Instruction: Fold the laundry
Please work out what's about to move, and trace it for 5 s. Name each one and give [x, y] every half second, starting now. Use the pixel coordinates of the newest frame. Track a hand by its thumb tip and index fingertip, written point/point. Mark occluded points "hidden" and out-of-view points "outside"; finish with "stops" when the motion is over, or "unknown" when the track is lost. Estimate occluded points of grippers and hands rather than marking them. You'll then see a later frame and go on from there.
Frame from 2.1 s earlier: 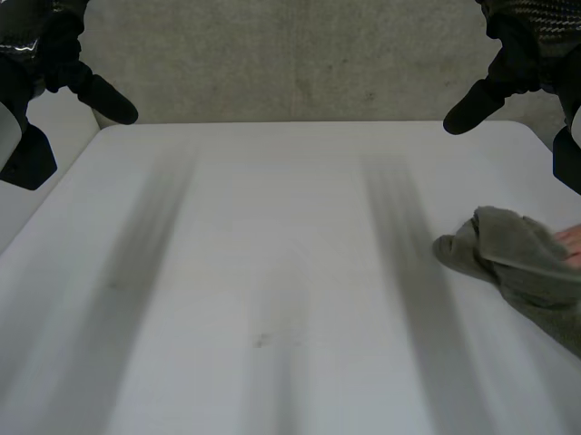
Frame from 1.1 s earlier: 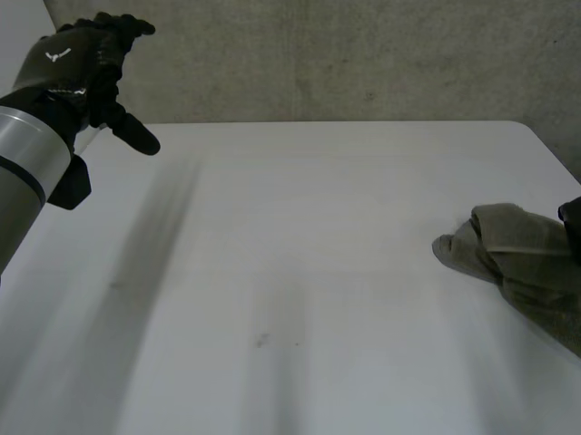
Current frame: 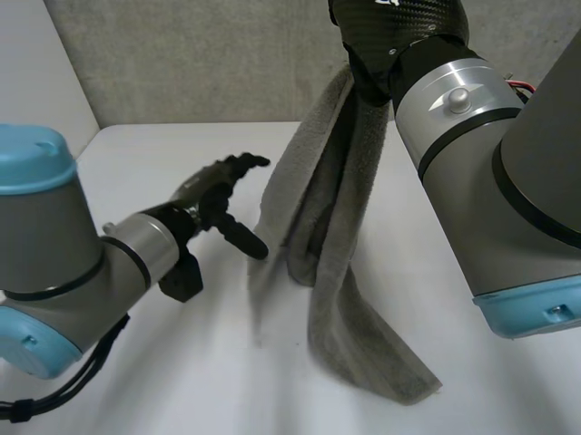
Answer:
gray towel: [331, 245] [336, 267] [343, 249] [307, 300] [286, 241] [271, 243] [258, 254] [256, 256] [261, 247] [263, 245] [264, 244]
left robot hand: [263, 254]/[269, 162] [320, 281]/[310, 192] [271, 184]/[268, 158] [198, 260]/[215, 237] [195, 208]/[215, 184] [193, 285]/[216, 259] [158, 323]/[186, 250] [137, 384]/[161, 310] [157, 343]/[176, 287] [158, 319]/[174, 275] [154, 300]/[169, 266]
right robot hand: [370, 100]/[352, 71] [365, 160]/[346, 130] [399, 172]/[381, 141] [346, 272]/[324, 246] [346, 223]/[324, 191] [342, 305]/[313, 264] [341, 302]/[322, 271] [340, 302]/[324, 275] [340, 305]/[324, 277] stops

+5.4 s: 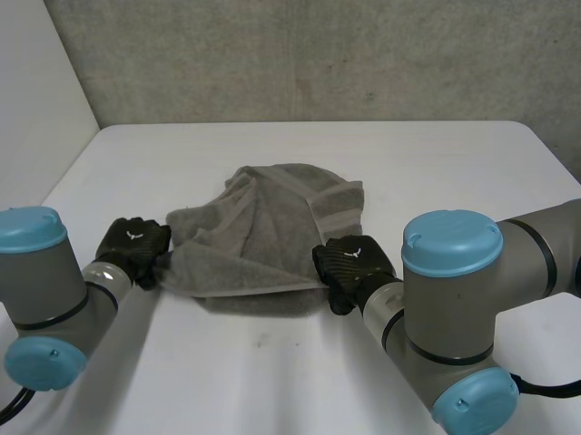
gray towel: [265, 243] [264, 236] [244, 224] [231, 221] [226, 222] [203, 213] [190, 202] [205, 197] [219, 179] [232, 160] [212, 169]
left robot hand: [152, 284]/[164, 259] [136, 258]/[151, 235] [96, 208]/[112, 182] [70, 185]/[87, 159] [59, 183]/[76, 160] [33, 156]/[51, 134] [15, 135]/[34, 116] [23, 116]/[40, 99] [62, 60]/[77, 49] [102, 5]/[114, 0] [77, 25]/[96, 14]
right robot hand: [340, 309]/[324, 281] [351, 286]/[335, 260] [357, 261]/[327, 208] [351, 255]/[315, 204] [336, 263]/[304, 235] [330, 260]/[295, 231] [354, 214]/[329, 185] [409, 145]/[395, 116] [425, 94]/[414, 63] [441, 43]/[434, 9] [381, 101]/[370, 68]

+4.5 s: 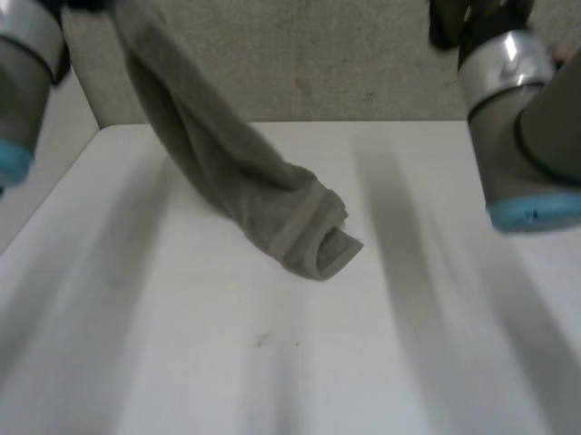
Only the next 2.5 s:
gray towel: [232, 160] [212, 169] [192, 179] [257, 194] [314, 261] [320, 276]
left robot hand: [102, 5]/[114, 0] [77, 25]/[96, 14] [53, 46]/[78, 27] [89, 124]/[109, 103] [140, 221]/[153, 203] [137, 232]/[150, 216]
right robot hand: [441, 43]/[434, 9] [381, 101]/[370, 68] [322, 158]/[307, 126] [379, 180]/[362, 148] [408, 268]/[384, 209] [460, 336]/[431, 275]

